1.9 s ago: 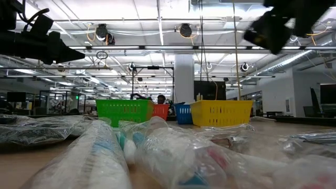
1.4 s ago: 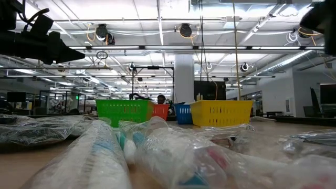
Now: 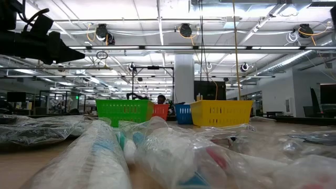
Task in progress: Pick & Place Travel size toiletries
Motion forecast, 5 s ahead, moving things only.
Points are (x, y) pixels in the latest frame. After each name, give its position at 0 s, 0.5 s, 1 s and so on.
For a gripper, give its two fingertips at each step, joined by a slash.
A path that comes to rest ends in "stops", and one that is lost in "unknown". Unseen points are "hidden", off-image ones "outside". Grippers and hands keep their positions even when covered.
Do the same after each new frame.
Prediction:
slim clear toiletry packet: (320, 138) (326, 138) (332, 138) (319, 121) (301, 99) (284, 78) (232, 75) (213, 92) hidden hidden hidden
robot's right gripper: outside outside outside outside outside (292, 77)/(289, 79) (231, 76)/(231, 77) (216, 91)/(217, 92) (220, 99)/(222, 99) (234, 24)/(228, 37) (335, 26)/(307, 51)

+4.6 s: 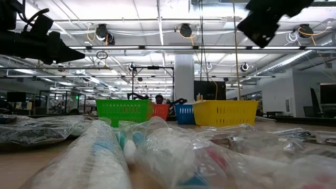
clear packet with beige contents: (329, 137) (329, 137) (331, 138) (330, 137) (325, 135) (316, 106) (303, 50) (255, 43) (219, 76) (216, 91) hidden
robot's right gripper: (248, 9)/(240, 27) outside/(324, 69) outside outside outside/(335, 153) (313, 105)/(308, 105) (299, 38)/(292, 43) (247, 36)/(243, 40) (206, 75)/(206, 76) (212, 91)/(213, 91) (212, 92)/(215, 92)

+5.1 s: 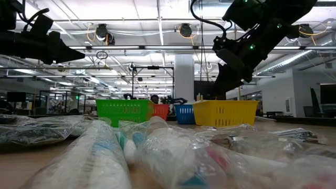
clear packet with white contents: (228, 130) (228, 130) (228, 130) (224, 125) (220, 108) (217, 91) (215, 79) (220, 85) (224, 92) (227, 97) hidden
flat shiny toiletry packet: (293, 134) (293, 134) (293, 134) (293, 134) (300, 135) (308, 136) (313, 136) stops
robot's right gripper: (212, 92)/(215, 92) (203, 67)/(202, 72) (242, 103)/(234, 105) (247, 138)/(237, 134) (245, 138)/(240, 136) (242, 118)/(238, 118) (233, 74)/(230, 76) (231, 76)/(231, 77) (236, 98)/(237, 97) (229, 95)/(231, 95) (220, 65)/(216, 71)

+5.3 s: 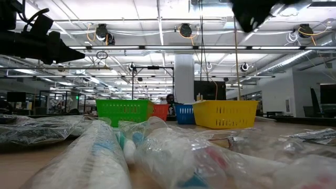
flat shiny toiletry packet: (313, 136) (313, 136) (313, 136) (314, 137) (315, 137) (308, 119) (285, 78) (237, 55) (220, 69) (225, 94) (229, 100)
robot's right gripper: outside (314, 28)/(279, 39) outside/(301, 121) outside/(304, 139) (328, 144)/(313, 141) (325, 137)/(311, 135) (310, 66)/(298, 69) (250, 36)/(246, 40) (225, 80)/(226, 81) (229, 91)/(230, 91) (228, 90)/(231, 91)

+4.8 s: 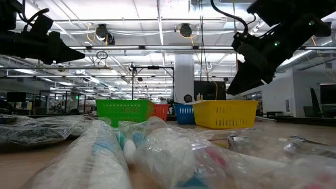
small plastic-wrapped toiletry: (321, 149) (321, 149) (321, 149) (321, 149) (321, 149) (321, 149) (323, 148) (321, 148) (320, 83) (270, 32) hidden
robot's right gripper: (228, 90)/(231, 91) (220, 65)/(218, 69) outside outside outside outside outside outside outside (274, 9)/(267, 13) (212, 70)/(213, 71)

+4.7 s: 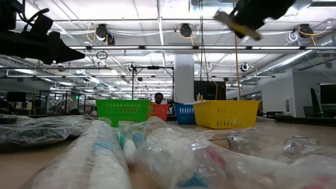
clear packet with tan contents: (215, 139) (215, 139) (215, 139) (215, 139) (215, 139) (216, 138) (216, 137) (214, 135) (212, 133) stops
robot's right gripper: (233, 25)/(230, 28) (217, 87)/(218, 88) (219, 91)/(220, 93) (219, 35)/(212, 46) (276, 37)/(237, 53) (239, 92)/(200, 96) (221, 135)/(200, 128) (201, 109)/(188, 105) (193, 108)/(182, 106) (197, 135)/(186, 130) (193, 133)/(190, 132)

